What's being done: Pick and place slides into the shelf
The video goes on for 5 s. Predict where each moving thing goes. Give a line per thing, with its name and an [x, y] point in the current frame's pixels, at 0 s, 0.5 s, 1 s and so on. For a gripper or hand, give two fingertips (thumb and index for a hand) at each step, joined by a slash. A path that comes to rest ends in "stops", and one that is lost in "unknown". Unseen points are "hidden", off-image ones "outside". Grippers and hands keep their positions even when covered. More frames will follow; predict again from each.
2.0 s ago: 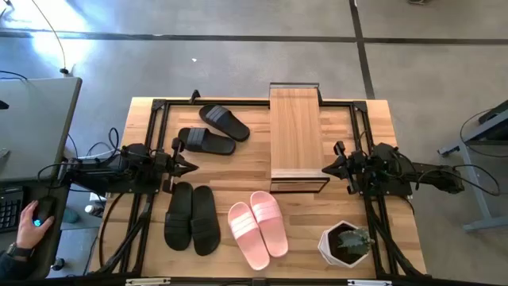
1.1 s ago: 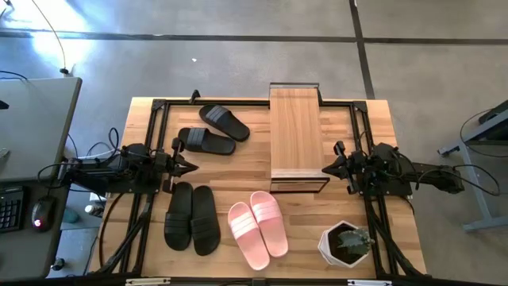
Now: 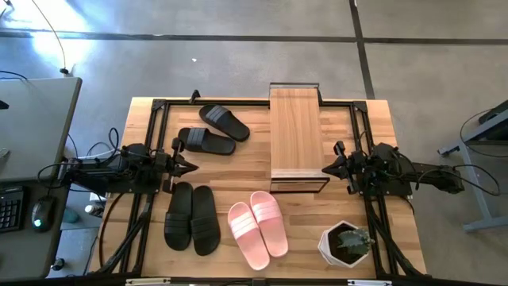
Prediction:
robot's left gripper: [199, 169]/[199, 169] [198, 169]/[198, 169] [198, 168]/[198, 168] [191, 158]/[191, 158] [203, 188]/[203, 188] [200, 196]/[200, 196] [214, 211]/[214, 211] [231, 229]/[231, 229] [241, 233]/[238, 244] [244, 234]/[241, 245] [246, 231]/[244, 240]
robot's right gripper: [323, 171]/[323, 171] [323, 171]/[323, 170] [330, 166]/[330, 166] [333, 153]/[333, 153] [333, 151]/[333, 151] [332, 152]/[332, 152] [333, 152]/[332, 152] [331, 152]/[331, 152] stops

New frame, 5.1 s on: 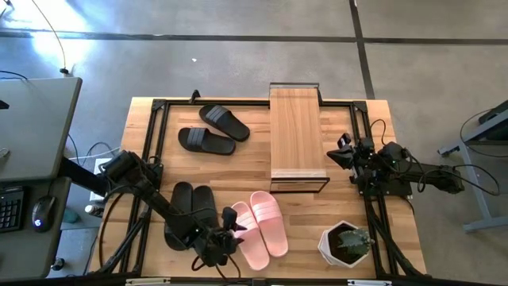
pink slide sandal: [248, 235] [242, 230] [236, 226] [232, 222] [227, 219] [219, 227] [224, 224] [250, 165] [270, 138] [282, 122] [283, 124]
robot's left gripper: [247, 229]/[245, 239] [242, 213]/[242, 222] [241, 212]/[241, 216] [236, 211]/[236, 212] [231, 212]/[231, 213] [219, 192]/[219, 192] [240, 227]/[240, 227] [265, 134]/[265, 134] [285, 110]/[285, 110] [290, 111]/[290, 111] [290, 117]/[290, 117]

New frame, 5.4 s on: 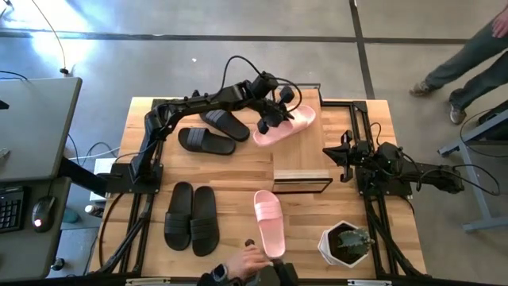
pink slide sandal: [284, 126] [285, 126] [287, 126] [287, 126] [287, 126] [287, 126] [287, 126] [288, 125] [294, 117] stops
human hand on the right: [505, 33]/[496, 37] [495, 43]/[483, 47] [484, 52]/[471, 57] [444, 102]/[432, 105] [502, 213]/[492, 210] [506, 180]/[503, 173] outside outside outside outside outside
robot's left gripper: [294, 122]/[294, 122] [296, 117]/[295, 119] [297, 114]/[293, 120] [293, 109]/[288, 117] [261, 119]/[260, 127] [254, 158]/[253, 160] [264, 154]/[264, 154] [262, 147]/[262, 147] [262, 128]/[262, 128] [259, 120]/[259, 120] [265, 116]/[265, 117]

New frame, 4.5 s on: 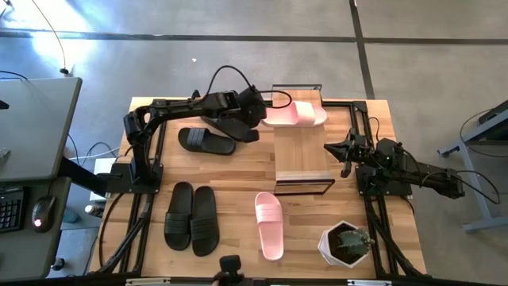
pink slide sandal: [269, 226] [269, 226] [269, 226] [269, 226] [269, 226] [269, 226] [269, 226] [269, 226] [266, 223] [262, 226] [252, 242]
robot's left gripper: [259, 120]/[259, 120] [265, 116]/[265, 117] [258, 116]/[258, 117] [252, 164]/[252, 164] [255, 221]/[255, 221] [269, 228]/[269, 229] [270, 222]/[266, 231] [269, 218]/[266, 226] [267, 212]/[266, 218] [266, 214]/[266, 214] [256, 229]/[256, 229]

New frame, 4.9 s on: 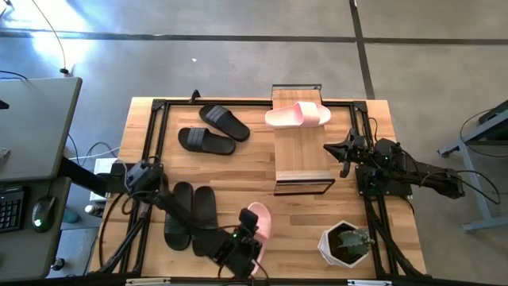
pink slide sandal: [253, 239] [246, 253] [255, 272] [261, 210] [267, 165] [281, 151] [284, 148] [290, 152] [294, 151] [296, 150] [299, 149]
human hand on the left: outside outside outside outside outside [256, 284]/[266, 278] [257, 284]/[268, 278] [267, 284]/[277, 275] [271, 284]/[281, 276] [273, 284]/[284, 278] [275, 284]/[286, 280]
robot's left gripper: [258, 227]/[258, 227] [250, 243]/[250, 244] [255, 284]/[255, 284] [279, 193]/[279, 193] [283, 152]/[282, 152] [292, 139]/[292, 139] [295, 141]/[295, 141] [301, 144]/[301, 144] [304, 143]/[304, 143] [305, 143]/[305, 143] [310, 142]/[308, 144]
robot's right gripper: [324, 146]/[324, 146] [324, 146]/[324, 146] [324, 147]/[324, 147] [325, 146]/[325, 146] [335, 143]/[335, 143] [338, 137]/[339, 133] [373, 139]/[374, 139] [371, 146]/[371, 146] stops

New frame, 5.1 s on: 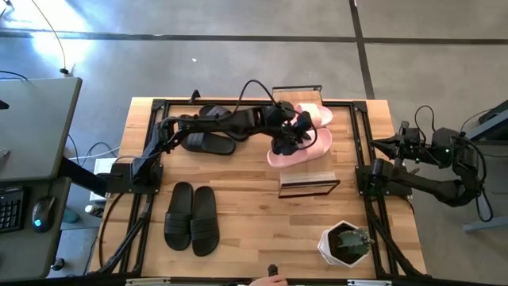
pink slide sandal: [299, 149] [299, 148] [298, 148] [298, 148] [298, 148] [298, 147] [299, 146] [299, 144] [299, 142] [299, 138] [298, 135]
robot's left gripper: [311, 141]/[308, 143] [309, 136]/[304, 141] [298, 129]/[293, 136] [261, 177]/[258, 181] [266, 180]/[266, 180] [269, 172]/[269, 172] [269, 168]/[269, 168] [271, 161]/[271, 161] [270, 150]/[270, 150] [271, 149]/[271, 149] [269, 142]/[269, 142]
robot's right gripper: [370, 143]/[370, 143] [370, 143]/[370, 143] [370, 143]/[370, 143] [368, 140]/[368, 140] [344, 137]/[344, 137] [333, 134]/[333, 134] [339, 126]/[339, 126] [335, 134]/[335, 134] stops

